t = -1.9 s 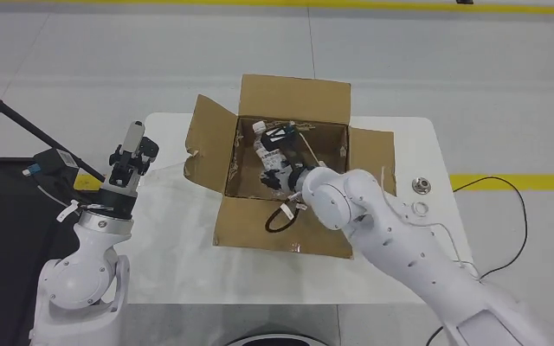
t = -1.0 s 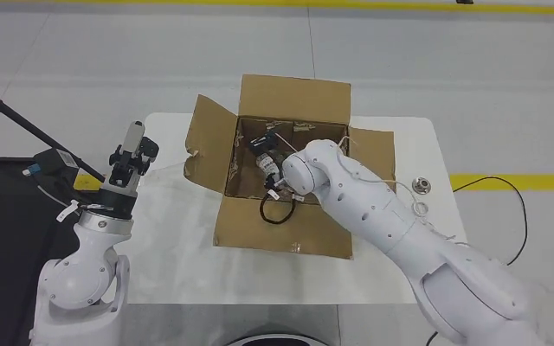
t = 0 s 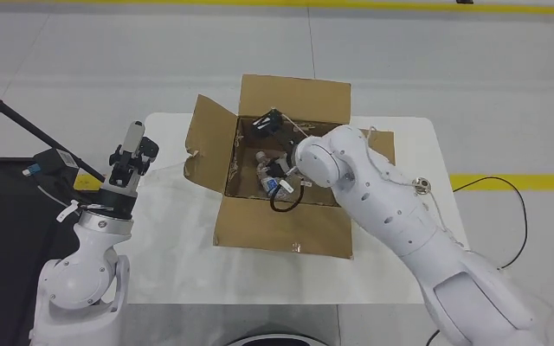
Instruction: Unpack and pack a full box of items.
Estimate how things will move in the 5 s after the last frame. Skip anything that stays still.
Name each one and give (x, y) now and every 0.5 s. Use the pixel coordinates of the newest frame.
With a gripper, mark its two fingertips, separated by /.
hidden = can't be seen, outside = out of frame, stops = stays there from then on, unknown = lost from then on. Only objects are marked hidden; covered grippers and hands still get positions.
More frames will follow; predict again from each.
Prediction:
round metal flange: (421, 185) (421, 185) (421, 185) (421, 185) (421, 185) (421, 185) (421, 185) (421, 185) (421, 185) (413, 178) (395, 161)
robot's right gripper: (256, 176)/(296, 148) (342, 143)/(396, 117) (423, 152)/(482, 146) (423, 162)/(482, 157) (421, 177)/(462, 178) (415, 182)/(444, 182) (412, 183)/(440, 185) (413, 182)/(435, 184) (414, 182)/(432, 184) (416, 183)/(429, 185) (425, 163)/(433, 163)

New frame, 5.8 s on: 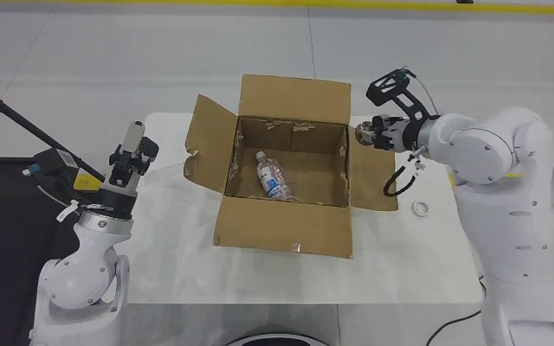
round metal flange: (366, 133) (334, 151) (302, 169) stops
small white ring: (420, 208) hidden hidden hidden hidden (420, 208) (420, 208) (420, 208) (420, 208) (420, 208) (427, 170)
robot's right gripper: (363, 133)/(371, 128) (304, 151)/(311, 145) (299, 170)/(305, 166) (295, 171)/(308, 162) (291, 153)/(309, 137) (358, 162)/(404, 130) (420, 192)/(472, 188) (424, 199)/(451, 197) (416, 205)/(437, 202) (417, 208)/(433, 206) (430, 179)/(430, 179)

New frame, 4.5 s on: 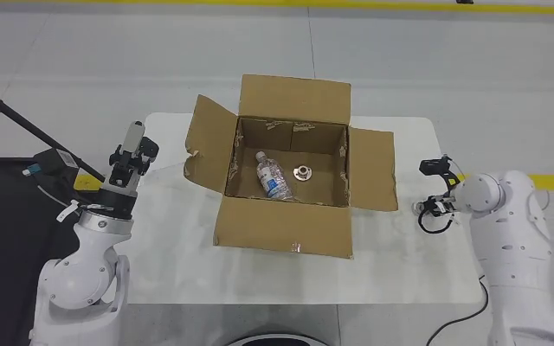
small white ring: (420, 208) (427, 170) (372, 163) (315, 165) (315, 171) (314, 177) (314, 183) stops
robot's left gripper: (143, 141)/(136, 125) (143, 141)/(136, 125) (143, 141)/(136, 125) (143, 141)/(136, 125) (135, 141)/(128, 124) (129, 143)/(120, 123) (148, 159)/(152, 135) (181, 162)/(194, 149) (214, 167)/(235, 159) (242, 175)/(270, 168) (246, 176)/(276, 168)
robot's right gripper: (417, 208)/(433, 206) (430, 179)/(430, 179) (370, 120)/(371, 119) (317, 162)/(317, 162) (314, 175)/(315, 174) (307, 186)/(318, 172) (301, 179)/(322, 153) (311, 173)/(351, 137) (313, 174)/(352, 140) (374, 157)/(397, 151) (383, 171)/(392, 173)

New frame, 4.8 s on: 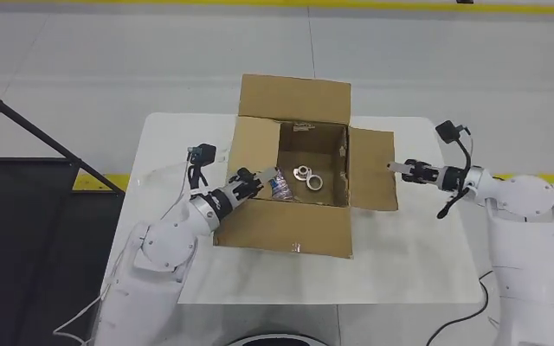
brown cardboard box: (295, 167) (293, 167) (291, 167) (288, 167) (289, 164) (290, 159) (292, 153) (291, 152) (288, 150) (288, 158) (288, 166)
robot's left gripper: (245, 177)/(276, 169) (244, 174)/(274, 166) (217, 161)/(235, 145) (207, 216)/(223, 200) (223, 235)/(229, 222) (230, 218)/(231, 202) (234, 188)/(237, 169) (238, 164)/(243, 136) (243, 163)/(255, 137) stops
robot's right gripper: (388, 165)/(404, 168) (383, 160)/(380, 162) (352, 168)/(348, 157) (324, 174)/(330, 155) (314, 173)/(329, 154) (327, 161)/(337, 140) (344, 112)/(353, 114) (343, 89)/(356, 109) (347, 83)/(345, 106) (363, 84)/(348, 105) (350, 110)/(338, 130)

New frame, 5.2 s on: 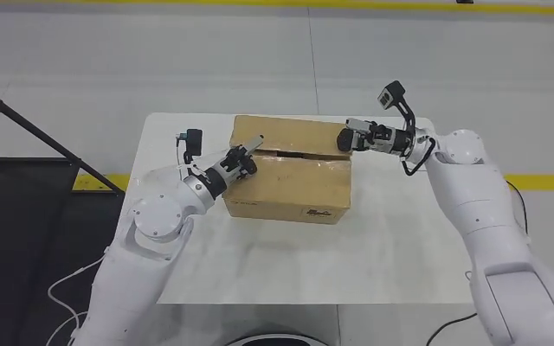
clear tape strip: (184, 165) (184, 165) (184, 165) (184, 165) (184, 165) (184, 163) (184, 155) (184, 155) (179, 141) (180, 124) (199, 118)
robot's left gripper: (248, 163)/(260, 136) (248, 164)/(261, 137) (232, 151)/(241, 123) (188, 148)/(180, 113) (195, 173)/(184, 139) (187, 179)/(173, 145) (186, 160)/(168, 126) (204, 171)/(197, 137) (183, 134)/(164, 105) (187, 122)/(164, 94) (214, 115)/(188, 83)
robot's right gripper: (348, 121)/(337, 140) (345, 135)/(332, 154) (339, 141)/(330, 161) (337, 141)/(329, 161) (337, 141)/(329, 161) (337, 141)/(329, 161) (337, 141)/(329, 161) (337, 141)/(329, 161) (337, 141)/(329, 161) (337, 140)/(329, 160) (372, 125)/(354, 139)

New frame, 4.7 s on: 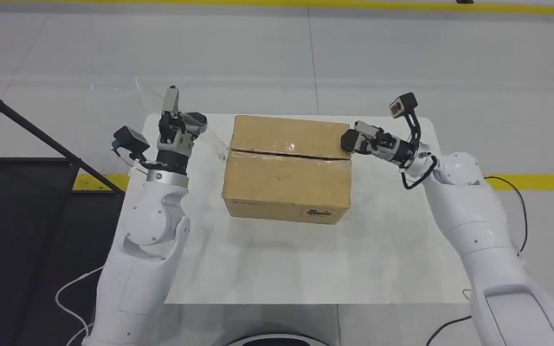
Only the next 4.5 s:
clear tape strip: (183, 119) (209, 118) (239, 119) (247, 128) (255, 137) (261, 144) (267, 149) stops
robot's left gripper: (196, 118)/(170, 88) (222, 114)/(200, 81) (243, 115)/(235, 83) (265, 123)/(268, 93) (274, 124)/(276, 93) (254, 130)/(250, 91) (271, 147)/(279, 107) (276, 153)/(289, 115) (270, 134)/(278, 96) (259, 146)/(275, 109)
robot's right gripper: (356, 124)/(341, 139) (376, 128)/(357, 142) (383, 132)/(362, 146) (388, 137)/(366, 150) (387, 140)/(365, 152) (387, 142)/(365, 154) (392, 143)/(369, 156) stops

